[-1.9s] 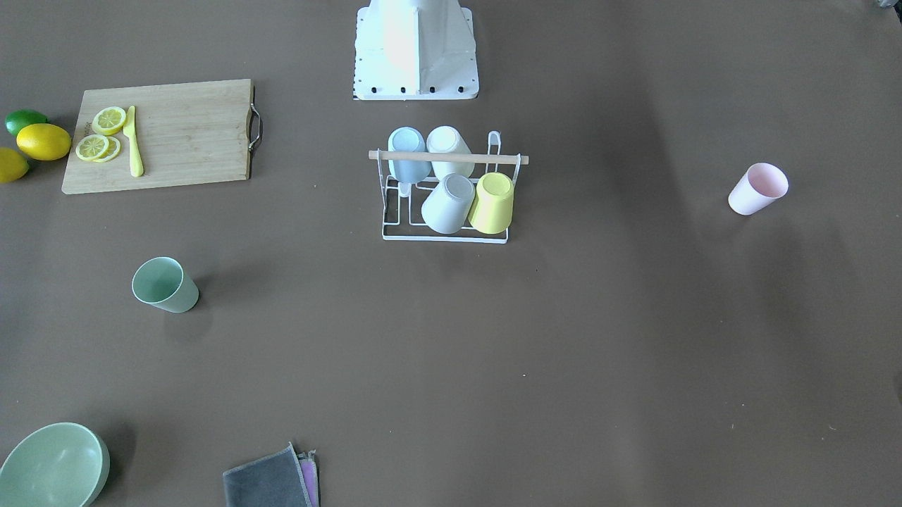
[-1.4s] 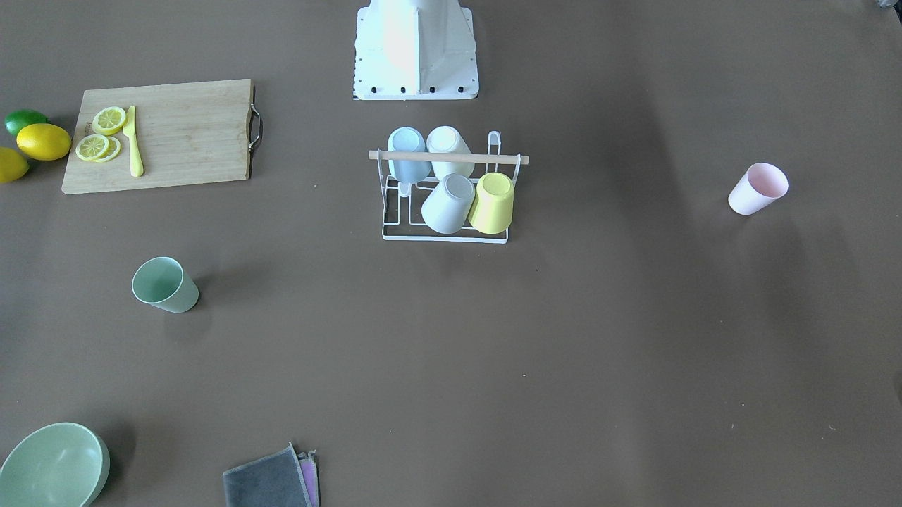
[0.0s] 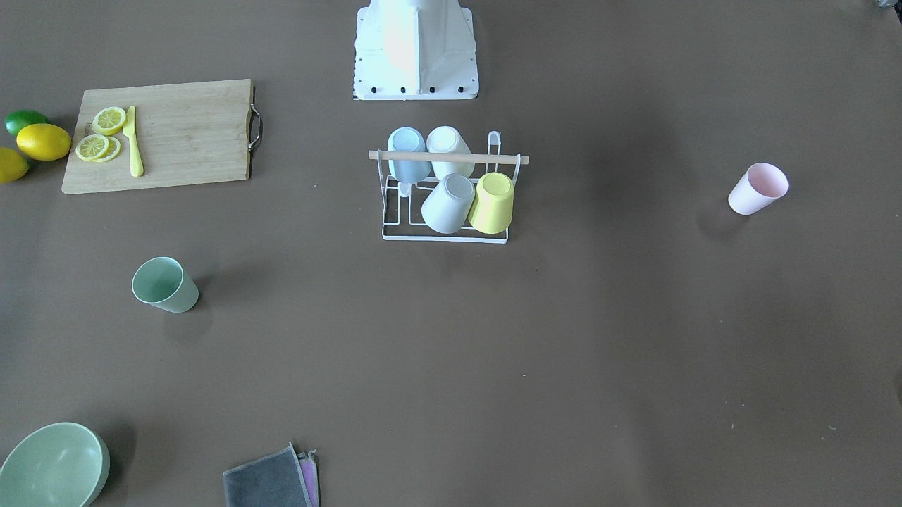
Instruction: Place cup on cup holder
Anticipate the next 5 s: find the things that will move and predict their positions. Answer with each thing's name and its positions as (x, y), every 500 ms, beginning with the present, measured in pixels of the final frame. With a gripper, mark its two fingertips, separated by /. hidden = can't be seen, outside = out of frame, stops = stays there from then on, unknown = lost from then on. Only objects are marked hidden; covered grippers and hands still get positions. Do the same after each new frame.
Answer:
robot's left gripper: outside outside outside/(897, 209) outside/(855, 200) outside/(857, 197) outside/(846, 201) (854, 231)/(803, 206) (813, 227)/(768, 202) (798, 220)/(757, 193) (796, 218)/(757, 189) (787, 214)/(750, 185)
robot's right gripper: outside outside outside outside (38, 275)/outside (145, 295)/(79, 314) (169, 350)/(103, 370) (180, 368)/(116, 392) (186, 357)/(124, 386) (193, 342)/(136, 373) (200, 320)/(148, 351)

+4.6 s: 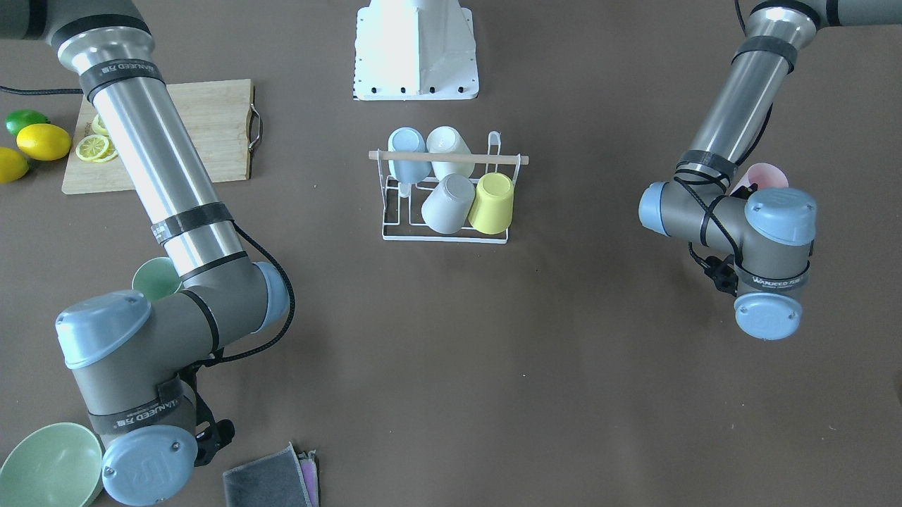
pink cup: (757, 189) (757, 189) (757, 189) (757, 188) (759, 185) (760, 183) (766, 179) (771, 202) (775, 242) (779, 282) (763, 281)
robot's left gripper: (794, 218)/(757, 188) (786, 213)/(750, 184) (784, 206)/(745, 179) (782, 197)/(743, 172) (786, 188)/(746, 163) (791, 181)/(754, 158) (795, 172)/(765, 154) (810, 185)/(777, 167) (829, 246)/(793, 223) (820, 280)/(785, 253) (797, 287)/(763, 260)
robot's right gripper: (197, 338)/(141, 369) (198, 317)/(146, 349) (194, 306)/(144, 339) (203, 294)/(154, 326) stops

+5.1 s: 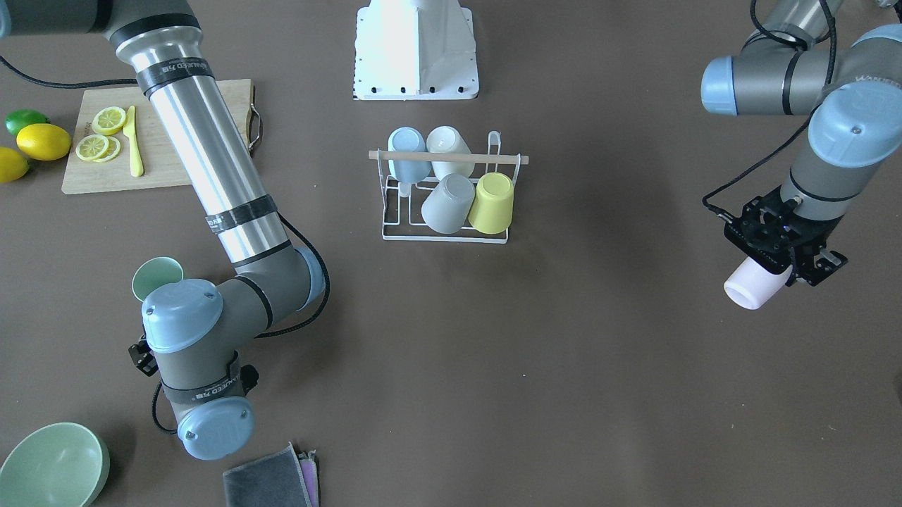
pink cup: (758, 279) (716, 239) (674, 199) (639, 161) (628, 133) (600, 111) (559, 96) (527, 100) (514, 104) (502, 107) (501, 110)
mint green cup: (165, 284) (165, 284) (165, 284) (165, 284) (165, 284) (162, 284) (157, 286) (165, 301) (200, 329) (234, 354) (257, 360)
robot's left gripper: (791, 283)/(758, 256) (748, 263)/(717, 237) (700, 232)/(665, 207) (649, 181)/(613, 160) (641, 152)/(602, 133) (613, 134)/(573, 116) (557, 124)/(526, 103) (524, 123)/(498, 101) (517, 127)/(492, 104) (510, 132)/(486, 110) (507, 134)/(483, 112)
robot's right gripper: (201, 288)/(152, 321) (199, 286)/(151, 318) (199, 284)/(151, 316) (198, 281)/(150, 313) (200, 278)/(153, 309) (194, 277)/(161, 300) (184, 282)/(148, 305) (188, 298)/(148, 324) (194, 319)/(146, 345) (265, 358)/(216, 383) (305, 375)/(255, 406)

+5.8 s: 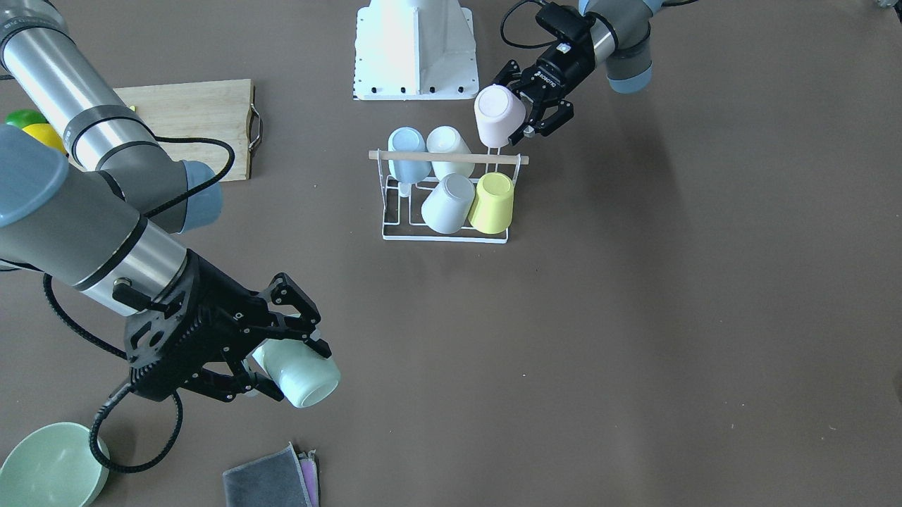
pink cup: (499, 115) (496, 131) (493, 146) stops
mint green cup: (296, 369) (350, 288) (404, 208) (418, 190) (421, 189) (419, 186) (412, 181) (408, 185) (404, 191) stops
robot's left gripper: (509, 144)/(484, 124) (505, 149)/(481, 128) (514, 148)/(480, 119) (520, 141)/(485, 111) (569, 136)/(527, 109) (676, 193)/(621, 172) (817, 241)/(749, 220) outside/(871, 199) outside outside outside
robot's right gripper: (337, 327)/(299, 370) (385, 255)/(361, 301) (427, 181)/(417, 226) (432, 150)/(427, 195) (436, 166)/(430, 210) (438, 165)/(432, 207) (426, 160)/(421, 202) (418, 162)/(413, 204) (403, 155)/(396, 213) (381, 186)/(366, 248) (308, 327)/(258, 388)

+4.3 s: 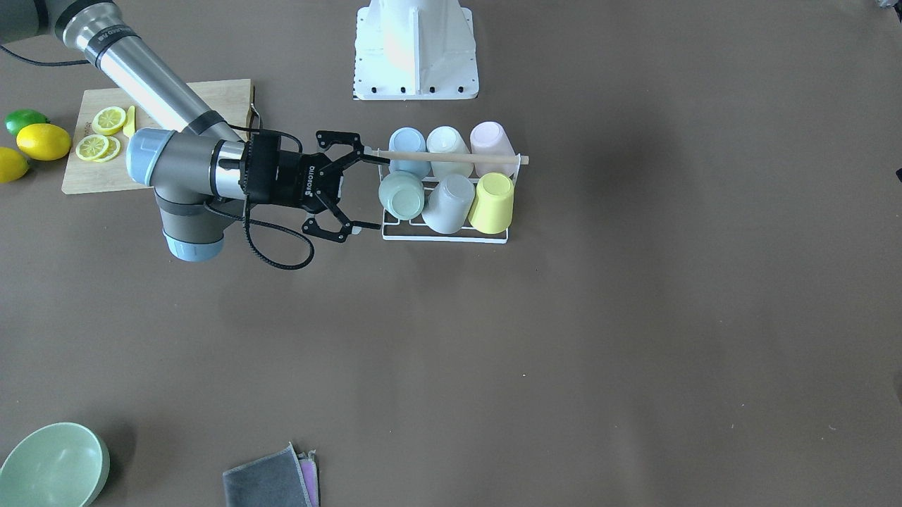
robot's right gripper: (394, 165)/(384, 224) (339, 264)/(304, 329) (273, 389)/(211, 434) (221, 385)/(152, 402) (140, 282)/(70, 281) (11, 200)/outside outside outside outside stops

